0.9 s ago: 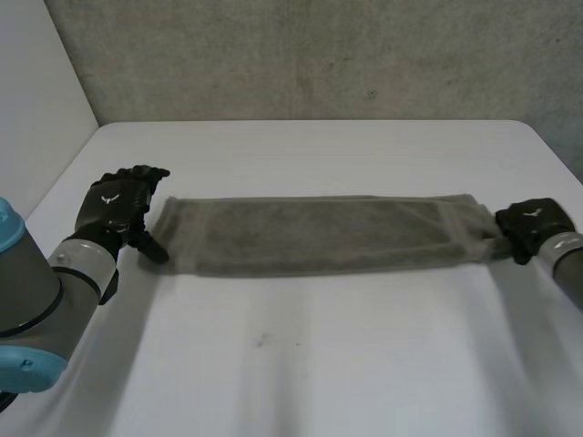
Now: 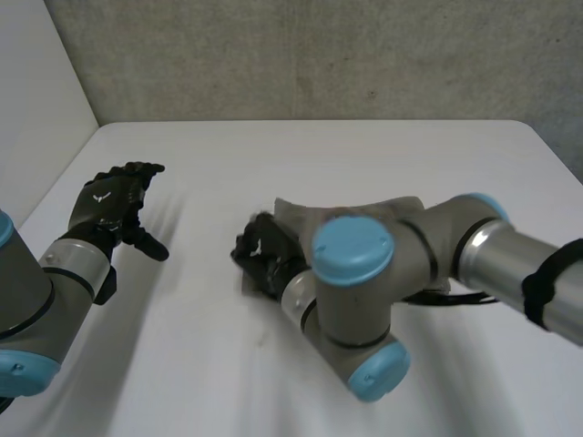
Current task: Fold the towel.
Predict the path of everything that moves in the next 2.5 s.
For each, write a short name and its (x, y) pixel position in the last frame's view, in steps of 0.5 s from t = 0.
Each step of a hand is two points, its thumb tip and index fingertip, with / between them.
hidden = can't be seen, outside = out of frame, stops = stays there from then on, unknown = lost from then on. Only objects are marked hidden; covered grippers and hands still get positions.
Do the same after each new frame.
gray towel: (343, 249) (341, 252) (323, 252) (309, 254) (305, 258) (301, 261)
left hand: (164, 255)/(162, 168) (168, 258)/(166, 170) (174, 251)/(173, 160) (201, 257)/(200, 168) (239, 274)/(240, 192) (277, 292)/(280, 217)
right hand: (250, 276)/(234, 255) (364, 294)/(340, 253) (348, 273)/(330, 241) (298, 264)/(285, 236) (317, 277)/(302, 230) (336, 290)/(319, 225)

